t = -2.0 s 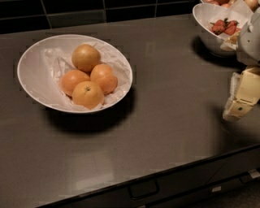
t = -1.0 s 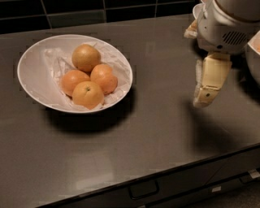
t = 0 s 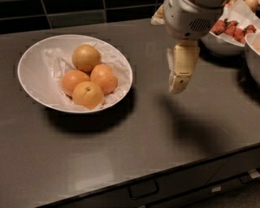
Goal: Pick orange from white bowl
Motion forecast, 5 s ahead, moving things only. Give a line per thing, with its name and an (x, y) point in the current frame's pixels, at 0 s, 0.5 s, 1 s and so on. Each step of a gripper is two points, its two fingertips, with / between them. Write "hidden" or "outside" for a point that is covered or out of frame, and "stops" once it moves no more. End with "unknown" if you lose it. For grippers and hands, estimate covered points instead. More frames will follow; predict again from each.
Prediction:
robot gripper: (173, 92)/(153, 22) (147, 77)/(114, 17) (135, 73)/(97, 15) (123, 70)/(81, 20) (100, 63)/(53, 21) (97, 62)/(51, 22) (93, 62)/(48, 22) (86, 56)/(40, 20) (84, 56)/(38, 18) (86, 56)/(38, 18) (86, 55)/(34, 18)

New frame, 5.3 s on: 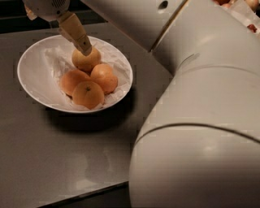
robot gripper: (87, 54)/(31, 18) (93, 59)/(36, 21) (97, 63)/(43, 25) (102, 67)/(50, 30) (108, 72)/(60, 36) (111, 73)/(61, 40) (113, 72)/(60, 42) (114, 70)/(60, 42) (115, 69)/(61, 42) (116, 69)/(63, 42) (115, 65)/(63, 41)

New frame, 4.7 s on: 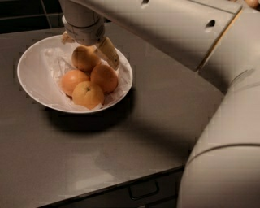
robot gripper: (116, 68)/(64, 42) (114, 64)/(62, 40) (111, 62)/(60, 39) (108, 61)/(60, 42) (107, 62)/(58, 46) (105, 63)/(55, 50) (104, 62)/(53, 51) (103, 63)/(55, 53) (105, 64)/(58, 56) (106, 66)/(61, 58) (106, 67)/(63, 61)

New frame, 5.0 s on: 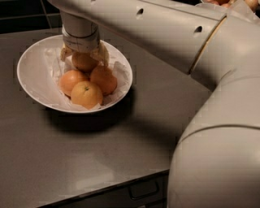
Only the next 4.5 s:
yellowish orange: (86, 58) (85, 58) (84, 58) (84, 58) (84, 58) (85, 54) (87, 47) (88, 47) (89, 47) (90, 47)
robot gripper: (106, 67)/(63, 61) (103, 65)/(64, 61) (100, 65)/(68, 62) (100, 65)/(68, 62) (100, 65)/(68, 62) (101, 62)/(69, 58) (104, 55)/(69, 49) (105, 57)/(70, 46) (107, 58)/(71, 44) (108, 60)/(72, 42)

